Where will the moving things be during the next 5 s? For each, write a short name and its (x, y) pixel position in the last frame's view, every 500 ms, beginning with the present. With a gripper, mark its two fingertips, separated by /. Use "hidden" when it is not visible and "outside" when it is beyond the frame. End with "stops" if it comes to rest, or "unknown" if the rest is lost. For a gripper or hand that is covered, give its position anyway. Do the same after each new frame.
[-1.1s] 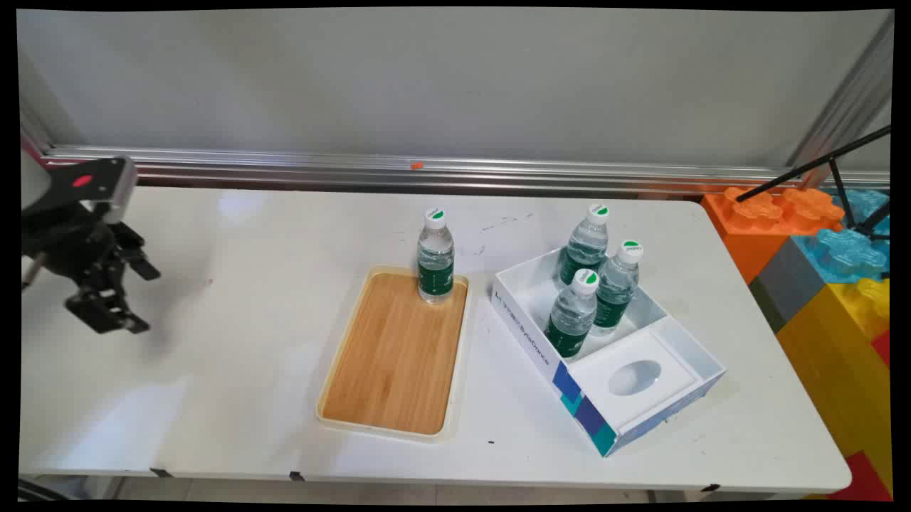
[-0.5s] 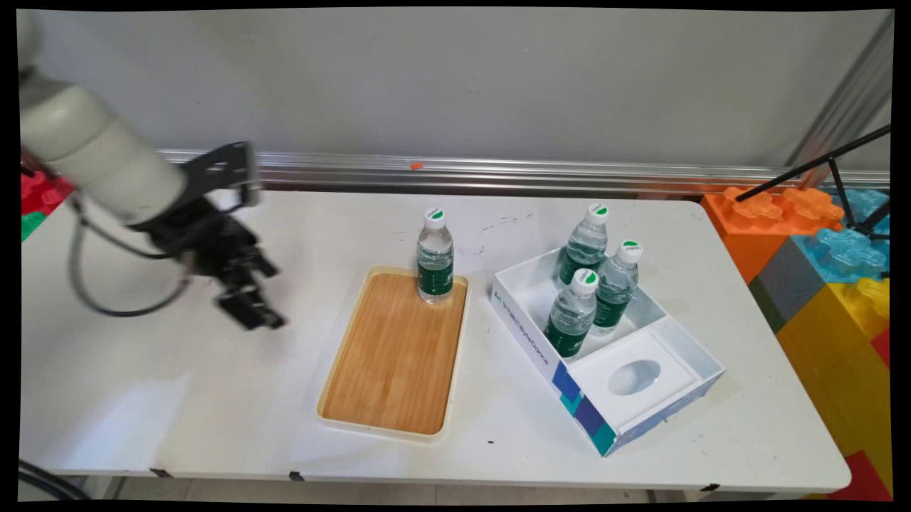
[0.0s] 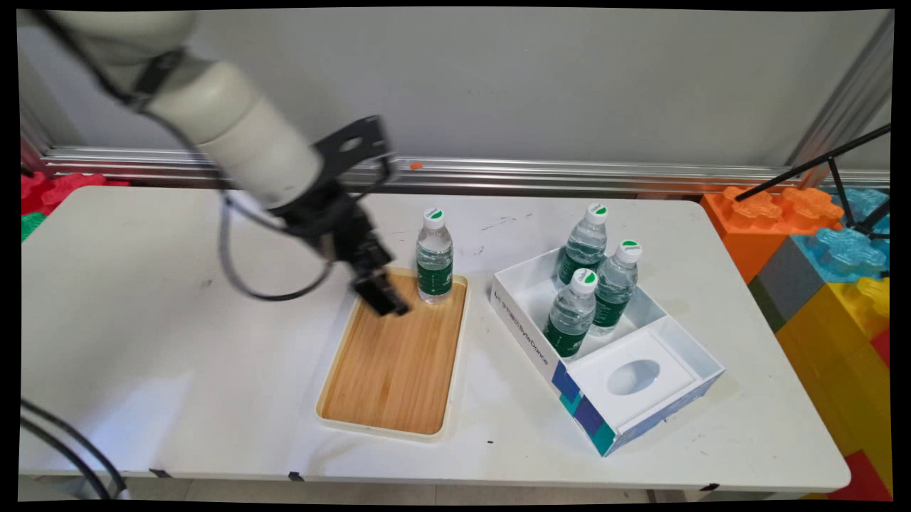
clear water bottle with green label: (571, 319) (571, 319) (571, 319) (571, 318) (574, 317) (578, 299) (582, 281) (576, 256) (534, 206) (431, 202) (343, 239)
black robot gripper: (403, 310)/(387, 260) (499, 297)/(482, 248) (555, 317)/(541, 267) (579, 336)/(566, 285) (588, 343)/(575, 299) (590, 323)/(578, 280) (593, 303)/(580, 261) (587, 278)/(575, 236) (549, 230)/(536, 188) (443, 225)/(437, 184) (354, 262)/(353, 219)

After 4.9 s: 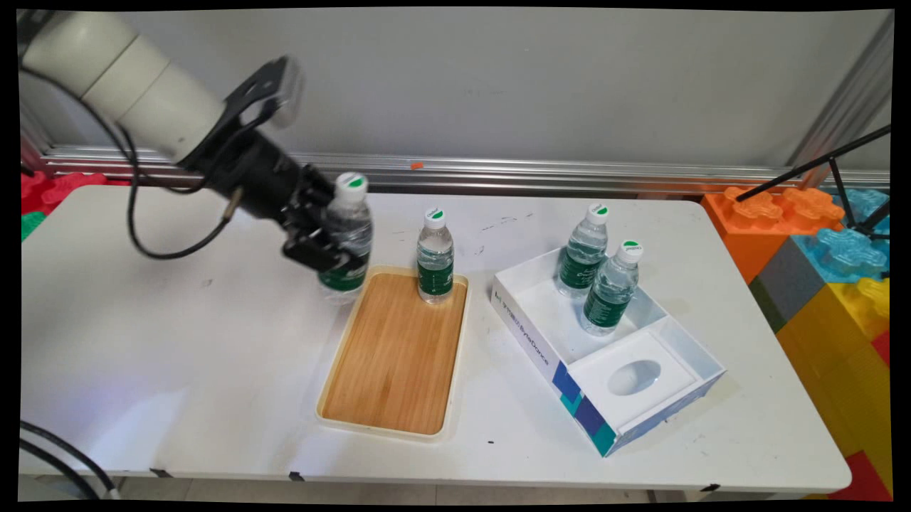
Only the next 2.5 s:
clear water bottle with green label: (344, 240) (339, 236) (350, 237) (363, 257) (370, 269) (371, 275)
black robot gripper: (356, 265)/(356, 220) (349, 257)/(347, 215) (362, 254)/(356, 215) (372, 273)/(368, 234) (379, 286)/(374, 247) (381, 294)/(377, 255)

